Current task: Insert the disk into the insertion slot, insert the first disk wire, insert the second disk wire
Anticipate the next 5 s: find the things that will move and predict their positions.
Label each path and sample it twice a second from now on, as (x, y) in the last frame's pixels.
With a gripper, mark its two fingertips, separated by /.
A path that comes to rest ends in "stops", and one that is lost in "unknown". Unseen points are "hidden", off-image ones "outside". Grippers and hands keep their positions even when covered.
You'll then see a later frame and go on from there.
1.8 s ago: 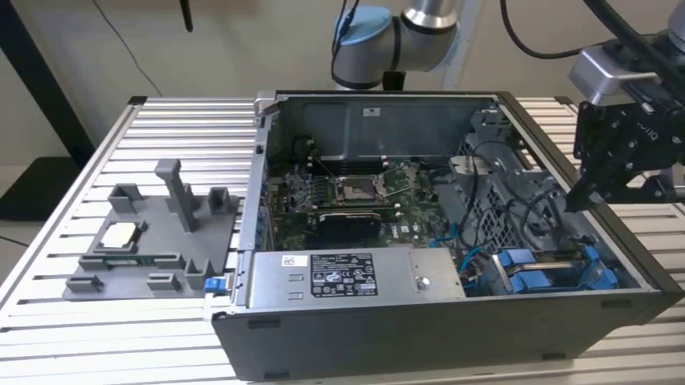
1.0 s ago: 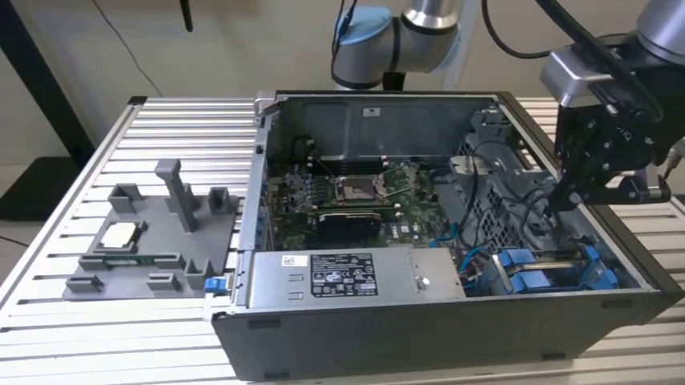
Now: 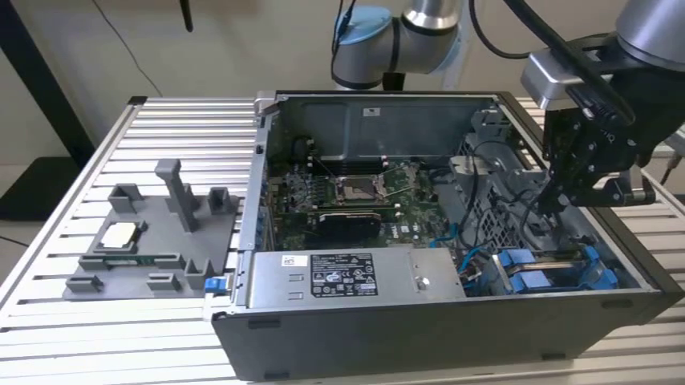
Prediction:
gripper: (548, 203)/(551, 208) (549, 204)/(551, 208) (552, 209)/(554, 214) (555, 215)/(558, 220) (559, 218)/(562, 223) (562, 221)/(565, 226) (561, 227)/(564, 231) (559, 232)/(562, 237) (558, 236)/(561, 241) stops

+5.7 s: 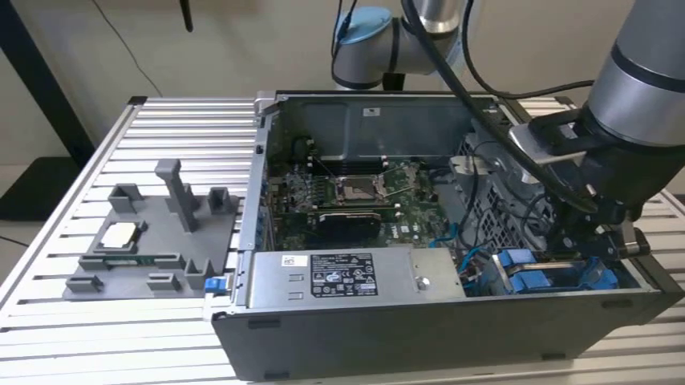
gripper: (558, 241)/(561, 246) (557, 242)/(560, 247) (557, 242)/(560, 247) (557, 243)/(560, 248) (555, 246)/(558, 251) (553, 243)/(559, 254) (557, 236)/(563, 247) (561, 229)/(568, 240) (563, 224)/(570, 235) (563, 220)/(570, 231) (565, 215)/(572, 227)

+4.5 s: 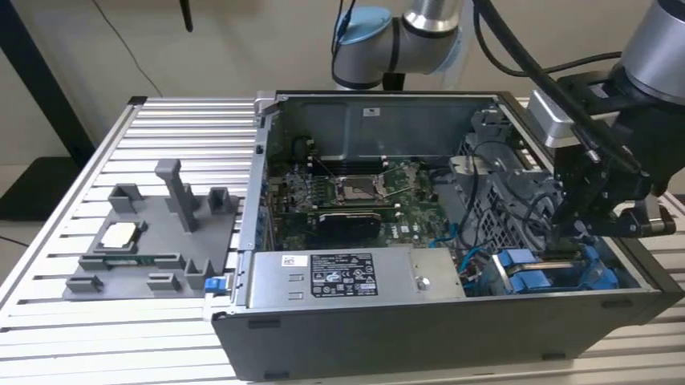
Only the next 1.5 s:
gripper: (563, 220)/(570, 231) (565, 215)/(572, 227) (567, 210)/(574, 222) (570, 204)/(577, 216)

